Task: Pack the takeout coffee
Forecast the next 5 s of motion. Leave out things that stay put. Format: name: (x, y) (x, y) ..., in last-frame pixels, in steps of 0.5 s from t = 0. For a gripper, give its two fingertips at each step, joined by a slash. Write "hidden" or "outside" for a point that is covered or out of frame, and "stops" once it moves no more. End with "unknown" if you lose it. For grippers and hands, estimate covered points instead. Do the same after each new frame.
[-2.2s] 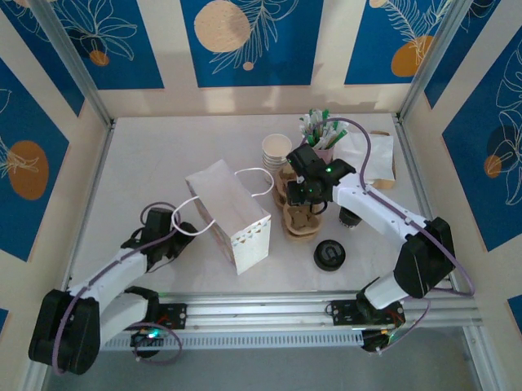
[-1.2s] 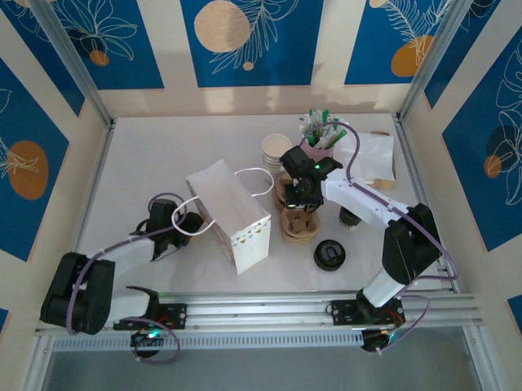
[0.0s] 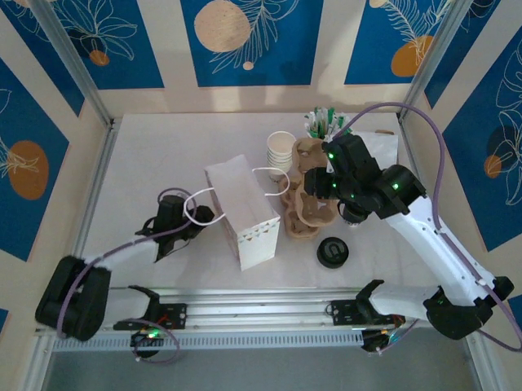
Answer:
white paper bag: (244, 211) (243, 211) (248, 211) (253, 210) (258, 212) (263, 214) stops
brown pulp cup carrier: (313, 182) (308, 175) (282, 174) (257, 172) (251, 176) (257, 182) (261, 185) (264, 187) (266, 192) (265, 195) (264, 197)
robot's left gripper: (205, 221)/(212, 214) (195, 210)/(202, 203) (222, 205)/(228, 197) (220, 222)/(226, 215) (231, 242)/(237, 236) (244, 247)/(251, 242) (229, 244)/(237, 238) (198, 237)/(213, 230) (186, 221)/(206, 216) stops
robot's right gripper: (309, 181)/(322, 181) (303, 176)/(315, 175) (278, 175)/(291, 171) (253, 173)/(266, 170) (246, 175)/(260, 172) (251, 179)/(264, 176) (254, 187)/(266, 182) (260, 187)/(272, 183) (262, 192)/(273, 187) (260, 192)/(272, 187) (258, 195)/(269, 190)

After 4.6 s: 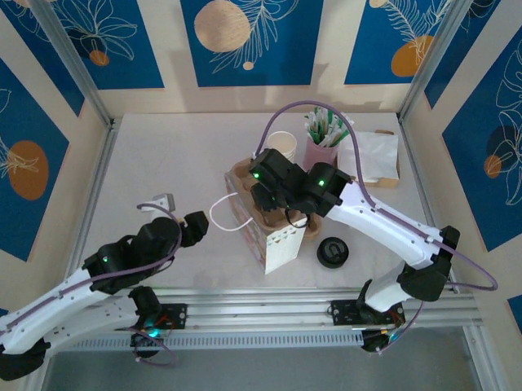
brown pulp cup carrier: (265, 195) (264, 197) (262, 200) (264, 200) (261, 201) (260, 201) (260, 201) (262, 199) (266, 200) (273, 204) (279, 207)
robot's left gripper: (183, 220)/(203, 215) (183, 219)/(204, 213) (184, 219)/(205, 214) (185, 221)/(206, 215) (188, 223)/(209, 218) (194, 226)/(215, 221) stops
robot's right gripper: (259, 193)/(271, 188) (258, 195)/(269, 190) (256, 200)/(267, 194) (259, 200)/(270, 194) (257, 199)/(268, 192) (255, 199)/(266, 194) (254, 199)/(266, 195) (258, 200)/(270, 196) (258, 199)/(270, 196) (263, 196)/(275, 194) (265, 202)/(278, 199)

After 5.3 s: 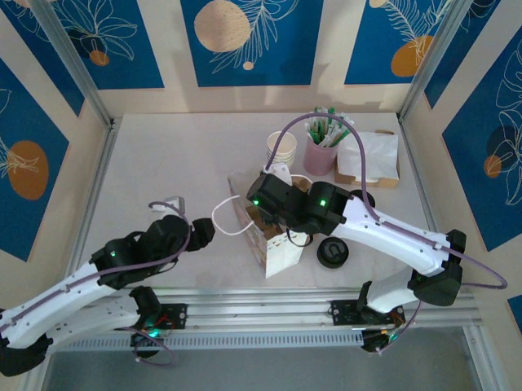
brown pulp cup carrier: (277, 208) (275, 208) (274, 208) (273, 209) (269, 211) (266, 214) (267, 219) (265, 224) stops
robot's left gripper: (188, 227)/(210, 223) (177, 221)/(204, 218) (171, 220)/(198, 217) (170, 220)/(196, 217) (169, 218)/(193, 215) (171, 218)/(190, 216) (172, 218)/(190, 217) (179, 220)/(196, 218) (184, 221)/(201, 218) stops
robot's right gripper: (265, 204)/(278, 200) (265, 210)/(277, 205) (264, 214)/(276, 210) (267, 215)/(277, 211) (265, 211)/(270, 209) (264, 211)/(267, 209) (264, 214)/(265, 214) (265, 219)/(265, 219) (268, 228)/(268, 228) (267, 227)/(268, 227) (263, 214)/(267, 213)

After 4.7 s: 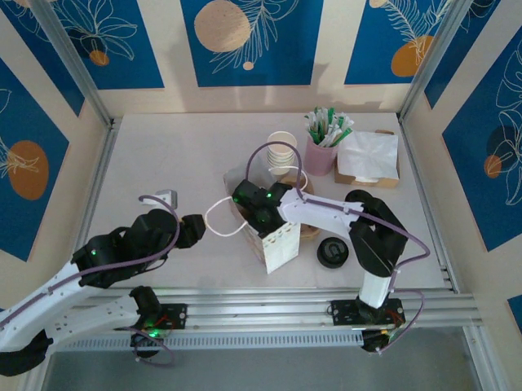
robot's left gripper: (184, 221)/(202, 219) (186, 221)/(204, 219) (186, 221)/(205, 219) (183, 220)/(203, 217) (182, 219)/(202, 216) (186, 219)/(207, 216) (182, 220)/(204, 217) (173, 215)/(197, 215) (170, 212)/(196, 216) stops
robot's right gripper: (265, 224)/(267, 224) (264, 212)/(269, 210) (266, 200)/(274, 197) (280, 190)/(294, 186) (305, 173)/(331, 172) (352, 183)/(380, 197) (350, 186)/(378, 198) (335, 193)/(361, 176) (344, 201)/(367, 188) (349, 200)/(374, 189) (346, 206)/(368, 195)

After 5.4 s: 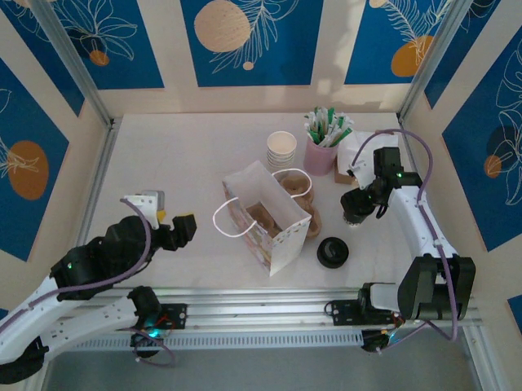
black lidded coffee cup: (356, 209) (356, 209) (356, 209) (356, 209) (356, 209) (356, 209) (355, 207) (347, 198) (339, 189) (317, 186) (273, 191)
robot's left gripper: (167, 211)/(193, 214) (167, 212)/(193, 214) (169, 212)/(194, 214) (170, 211)/(195, 213) (169, 211)/(195, 213) (167, 210)/(193, 212) (164, 206)/(190, 208) (142, 197)/(169, 198) (176, 176)/(204, 179) (174, 171)/(195, 161) (191, 187)/(209, 177)
robot's right gripper: (349, 205)/(371, 194) (349, 203)/(370, 194) (349, 204)/(372, 194) (349, 204)/(373, 194) (349, 205)/(371, 196) (349, 205)/(370, 197) (349, 206)/(370, 197) (358, 190)/(379, 185) (355, 183)/(377, 179) (321, 178)/(339, 169) (267, 190)/(286, 177)

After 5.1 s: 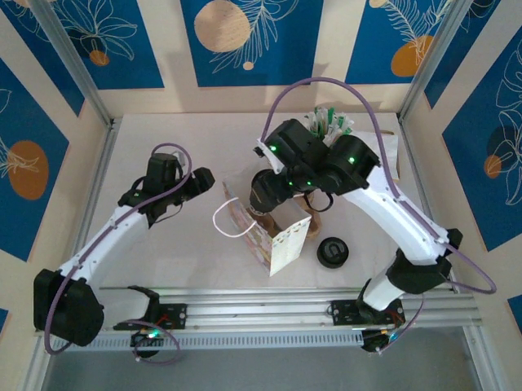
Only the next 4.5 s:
white paper bag: (266, 218) (266, 218) (269, 219) (270, 221) (268, 222) (268, 222) (269, 222) (268, 222) (273, 226) (277, 228)
black lidded coffee cup: (264, 192) (264, 206) (271, 214) (270, 216) (270, 221) (273, 227) (275, 230) (276, 234) (280, 237) (282, 239)
robot's left gripper: (192, 187)/(210, 177) (196, 195)/(213, 187) (196, 199)/(214, 191) (190, 198)/(209, 189) stops
robot's right gripper: (263, 190)/(282, 177) (256, 199)/(274, 186) (260, 213)/(277, 199) (259, 216)/(276, 203) (259, 218)/(277, 205) (264, 225)/(282, 213) (269, 232)/(286, 220) (269, 238)/(287, 227) stops

